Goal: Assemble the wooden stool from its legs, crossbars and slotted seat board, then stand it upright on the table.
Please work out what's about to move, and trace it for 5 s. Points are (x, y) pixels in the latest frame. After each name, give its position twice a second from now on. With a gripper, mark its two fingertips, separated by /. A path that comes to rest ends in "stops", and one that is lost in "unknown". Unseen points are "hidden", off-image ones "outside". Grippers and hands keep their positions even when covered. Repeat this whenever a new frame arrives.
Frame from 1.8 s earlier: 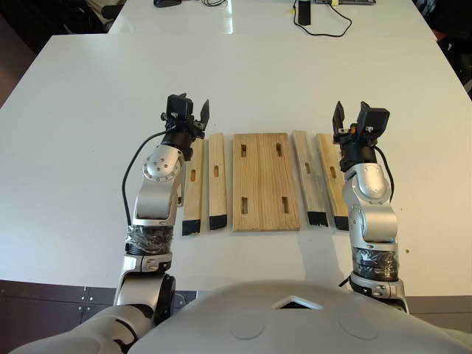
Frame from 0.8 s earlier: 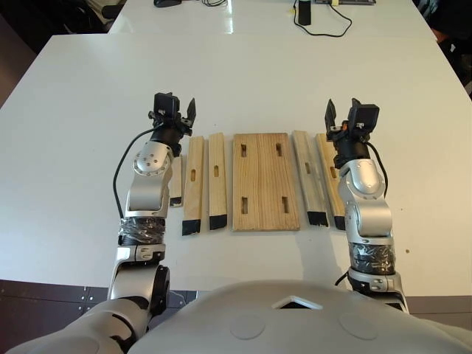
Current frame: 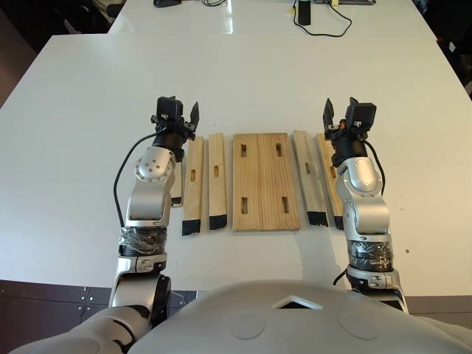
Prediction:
short wooden crossbar with one black end: (177, 180) (177, 180) (177, 180) (176, 178) (170, 170) (167, 164) (167, 164) (167, 164) (167, 164) (168, 155) (171, 131)
left gripper: (174, 96)/(198, 102) (170, 128)/(192, 136) (167, 161)/(187, 170) (163, 183)/(181, 193) (159, 163)/(177, 172) (159, 159)/(175, 165) (163, 167)/(167, 184) (164, 163)/(170, 176) (161, 163)/(176, 169) (159, 158)/(176, 164) (162, 137)/(175, 142)
right gripper: (328, 97)/(351, 97) (341, 106)/(364, 108) (354, 115)/(378, 118) (364, 122)/(389, 127) (364, 123)/(388, 127) (364, 122)/(387, 126) (363, 119)/(387, 123) (362, 119)/(386, 123) (362, 121)/(386, 125) (367, 118)/(391, 123) (380, 109)/(406, 112)

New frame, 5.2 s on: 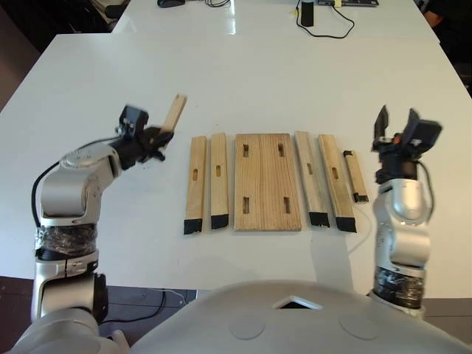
short wooden crossbar with one black end: (172, 122) (305, 84) (309, 103) (299, 145) (310, 133) (366, 150) (354, 162) (349, 165) (357, 155) (363, 162) (362, 179)
wooden leg with black tip: (335, 182) (335, 182) (335, 182) (335, 182) (335, 182) (335, 182) (335, 182) (342, 181) (347, 181) (346, 183) (342, 196)
short wooden crossbar with two black ends: (353, 176) (353, 176) (353, 176) (353, 176) (353, 176) (353, 176) (353, 176) (357, 175) (359, 174) stops
left gripper: (164, 129)/(175, 133) (271, 102)/(277, 125) (279, 116)/(282, 139) (271, 150)/(274, 171) (272, 138)/(274, 161) (265, 146)/(269, 166) (269, 151)/(273, 172) (270, 155)/(274, 176) (270, 158)/(274, 179) (270, 160)/(274, 181) (272, 165)/(274, 186)
right gripper: (385, 105)/(412, 108) (333, 77)/(350, 58) (306, 139)/(313, 111) (299, 143)/(300, 121) (311, 125)/(314, 108) (358, 150)/(363, 135) (346, 164)/(349, 148) (342, 168)/(345, 153) (350, 159)/(353, 143) (356, 166)/(359, 151) (354, 184)/(355, 169)

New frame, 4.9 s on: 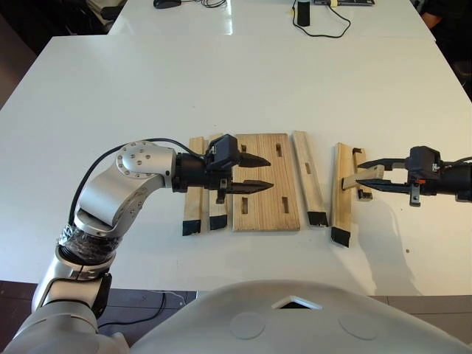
short wooden crossbar with one black end: (363, 177) (360, 186) (356, 195) (351, 170) (351, 170) (351, 170) (351, 170) (351, 167) (351, 164) (352, 160) (352, 159)
wooden leg with black tip: (342, 194) (341, 203) (341, 212) (337, 197) (337, 197) (337, 197) (337, 197) (337, 193) (337, 189) (337, 184) (337, 183)
right gripper: (355, 181)/(357, 166) (346, 195)/(347, 180) (337, 209)/(338, 193) (345, 170)/(353, 149) (349, 109)/(364, 86) (335, 83)/(350, 59) (321, 127)/(333, 107) (328, 160)/(338, 139) (340, 187)/(348, 164) (353, 213)/(359, 189) (346, 211)/(357, 194)

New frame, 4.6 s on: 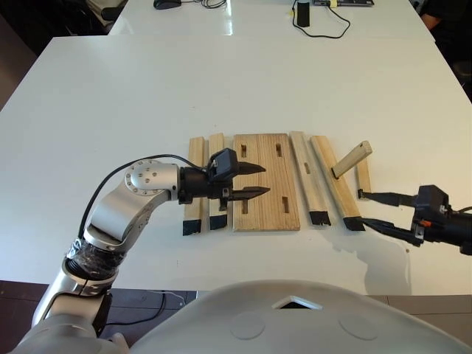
short wooden crossbar with one black end: (352, 159) (352, 159) (352, 159) (381, 105) (404, 59) (403, 57) (392, 76) (353, 93) (289, 131) (268, 175) (276, 179)
wooden leg with black tip: (337, 183) (337, 183) (337, 183) (349, 127) (326, 81) (297, 77) (281, 91) (253, 100) (219, 126) (217, 166) (226, 171)
left gripper: (266, 170)/(271, 190) (265, 171)/(270, 190) (264, 171)/(269, 190) (264, 141)/(272, 158) (279, 95)/(286, 117) (295, 81)/(299, 106) (304, 91)/(307, 116) (287, 98)/(290, 123) (246, 124)/(248, 148) (237, 161)/(237, 183) (245, 165)/(245, 188)
right gripper: (355, 218)/(361, 194) (343, 209)/(356, 194) (331, 199)/(352, 193) (341, 148)/(364, 146) (338, 128)/(355, 112) (326, 139)/(337, 112) (316, 153)/(325, 125) (317, 170)/(325, 144) (328, 182)/(337, 162) (325, 181)/(336, 162) (323, 181)/(334, 163)

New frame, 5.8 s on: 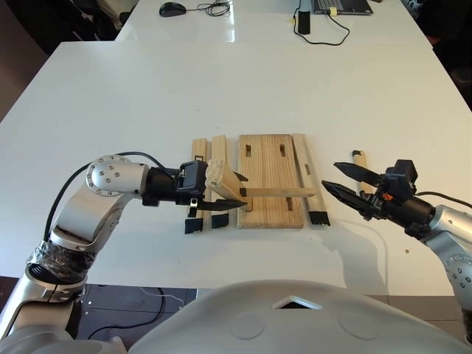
short wooden crossbar with one black end: (279, 192) (274, 175) (271, 165) stops
wooden leg with black tip: (196, 186) (195, 186) (195, 186) (195, 186) (195, 186) (198, 185) (192, 180) (174, 172) (179, 162) (182, 107) (192, 11)
slotted wooden seat board: (268, 181) (266, 167) (265, 159) stops
wooden leg with black tip: (229, 185) (225, 169) (223, 160) stops
left gripper: (249, 180)/(248, 204) (235, 170)/(237, 192) (211, 161)/(219, 181) (182, 166)/(196, 180) (181, 201)/(196, 209) (190, 201)/(207, 209) (184, 188)/(201, 195) (166, 169)/(182, 177) (168, 162)/(182, 171) (170, 106)/(183, 114) (177, 7)/(189, 15)
right gripper: (322, 181)/(333, 164) (319, 177)/(332, 159) (321, 178)/(335, 163) (327, 186)/(343, 172) (326, 184)/(343, 171) (367, 158)/(390, 150) (428, 123)/(460, 124) (424, 127)/(455, 128) (424, 124)/(455, 126) (416, 104)/(445, 102) (397, 69)/(421, 57)

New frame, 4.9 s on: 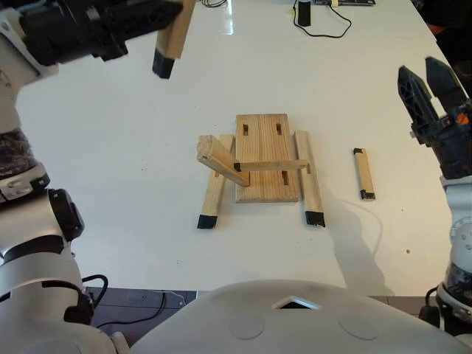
short wooden crossbar with one black end: (271, 165) (271, 165) (271, 165) (271, 165) (271, 165) (271, 165) (271, 165) (271, 165) (274, 173) (280, 186) (281, 190)
wooden leg with black tip: (181, 6) (238, 31) (295, 57) (353, 83) (363, 66) (390, 71) (351, 144) (339, 163) (345, 173) (353, 180) (353, 182)
slotted wooden seat board: (265, 159) (265, 159) (265, 159) (265, 159) (265, 159) (265, 159) (265, 159) (265, 159) (269, 164) (274, 174) (276, 177)
wooden leg with black tip: (223, 161) (223, 161) (223, 161) (223, 161) (223, 161) (223, 161) (223, 161) (223, 161) (226, 167) (229, 178) (230, 181)
left gripper: (171, 0)/(184, 7) (203, 35)/(209, 51) (235, 69)/(235, 95) (267, 104)/(261, 139) (265, 65)/(265, 99) (217, 78)/(225, 109) (207, 154)/(211, 181) (206, 157)/(208, 185) (206, 155)/(208, 183) (212, 159)/(213, 188) (218, 165)/(221, 196)
right gripper: (401, 66)/(428, 57) (378, 80)/(395, 58) (355, 93)/(363, 59) (333, 106)/(330, 60) (344, 85)/(349, 44) (362, 86)/(375, 56) (333, 157)/(339, 132) (324, 176)/(328, 150) (330, 187)/(332, 161) (337, 195)/(338, 169) (336, 198)/(337, 172)

